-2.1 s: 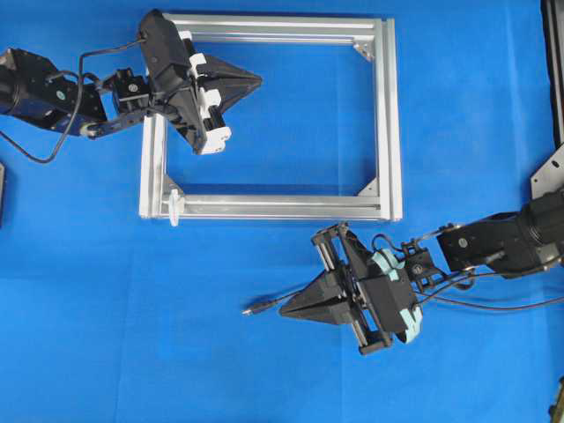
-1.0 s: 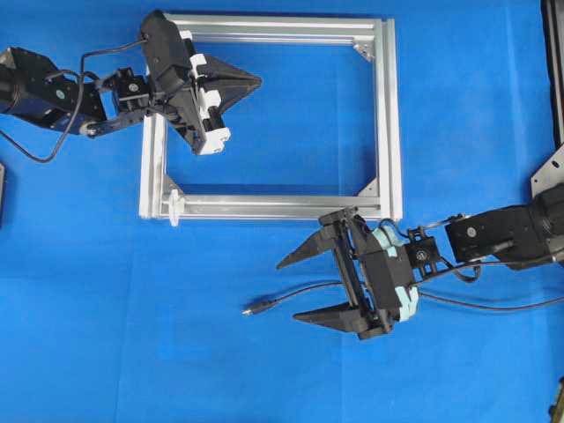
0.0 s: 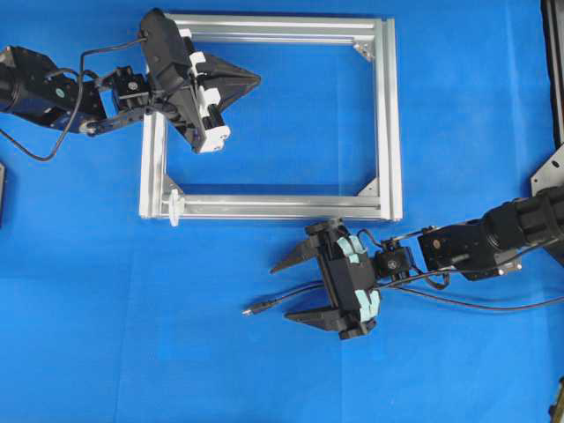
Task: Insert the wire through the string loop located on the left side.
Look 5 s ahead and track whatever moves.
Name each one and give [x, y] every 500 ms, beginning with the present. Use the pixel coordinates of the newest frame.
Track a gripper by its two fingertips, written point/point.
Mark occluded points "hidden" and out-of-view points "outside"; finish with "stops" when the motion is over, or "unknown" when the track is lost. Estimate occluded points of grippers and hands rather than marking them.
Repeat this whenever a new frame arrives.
black wire with plug: [403, 290] [401, 289] [402, 287] [404, 283] [405, 283] [405, 283] [403, 270] [400, 253] [398, 239] [381, 239] [370, 243]
robot's right gripper: [286, 323]/[274, 274] [280, 299]/[280, 298] [280, 298]/[280, 297] [288, 293]/[288, 292] [289, 293]/[288, 291] [289, 293]/[288, 292] [288, 288]/[287, 286] [282, 213]/[282, 211] [280, 206]/[280, 205] [229, 208]/[229, 207] [218, 206]/[218, 205]

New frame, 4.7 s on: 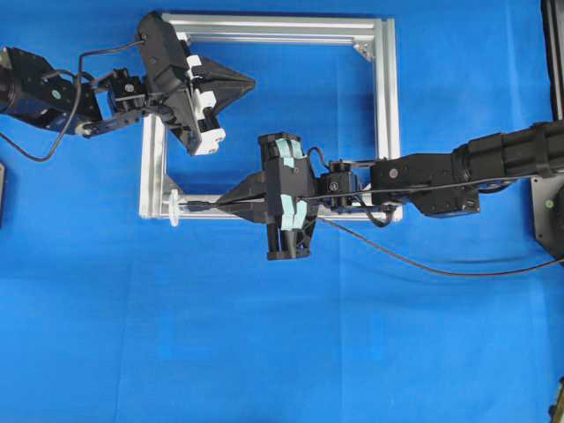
black wire with plug: [370, 243] [370, 243] [370, 243] [370, 243] [369, 243] [359, 244] [348, 247] stops
robot's left gripper: [250, 84]/[251, 87] [250, 84]/[251, 87] [250, 84]/[251, 87] [250, 84]/[251, 87] [250, 84]/[251, 87] [250, 84]/[251, 88] [248, 80]/[250, 83] [248, 79]/[250, 83] [207, 82]/[208, 85] [141, 88]/[143, 91] [133, 88]/[134, 91]
robot's right gripper: [218, 206]/[218, 205] [218, 206]/[218, 205] [218, 206]/[218, 205] [218, 206]/[218, 204] [219, 205]/[219, 204] [197, 206]/[197, 205] [173, 208]/[173, 206] stops

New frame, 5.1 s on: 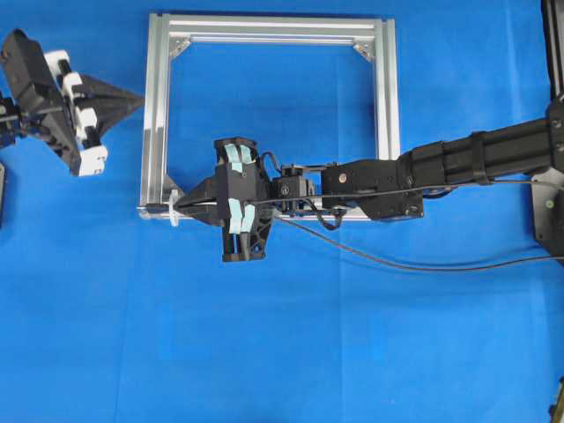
robot's left gripper: [136, 102]/[137, 105] [145, 180]/[145, 184] [144, 188]/[144, 192] [146, 171]/[141, 224] [151, 178]/[146, 234] [157, 181]/[152, 236] [156, 181]/[152, 235] [154, 205]/[153, 214] [154, 205]/[153, 214] [154, 205]/[153, 214] [137, 202]/[137, 211]
robot's right gripper: [174, 208]/[174, 207] [174, 208]/[174, 207] [174, 208]/[174, 207] [174, 207]/[174, 206] [174, 207]/[174, 206] [174, 207]/[174, 206] [174, 207]/[174, 206] [174, 207]/[174, 206] [174, 207]/[174, 205] [174, 236]/[177, 177] [175, 236]/[178, 177]

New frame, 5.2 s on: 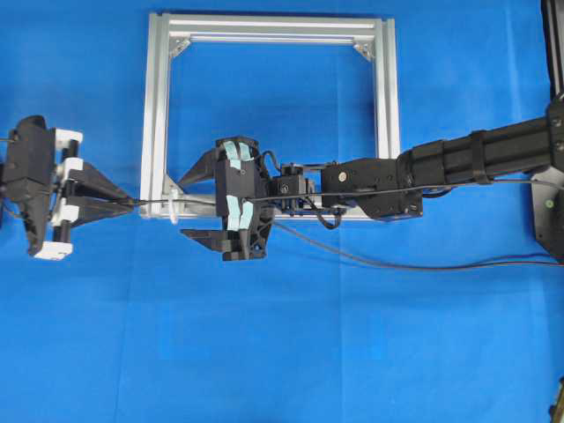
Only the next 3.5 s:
black wire with plug: [333, 250] [309, 262] [295, 256] [296, 257] [300, 258] [304, 256] stops
robot's left gripper: [123, 200]/[123, 209] [78, 192]/[76, 201] [45, 181]/[42, 191] [46, 181]/[44, 192] [53, 154]/[38, 221] [53, 152]/[41, 214] [53, 146]/[42, 209] [52, 144]/[41, 208]
robot's right gripper: [175, 236]/[178, 177] [175, 236]/[178, 177] [175, 236]/[178, 177] [175, 236]/[178, 177] [175, 236]/[178, 177] [169, 229]/[172, 167] [167, 205]/[172, 137] [166, 195]/[172, 125]

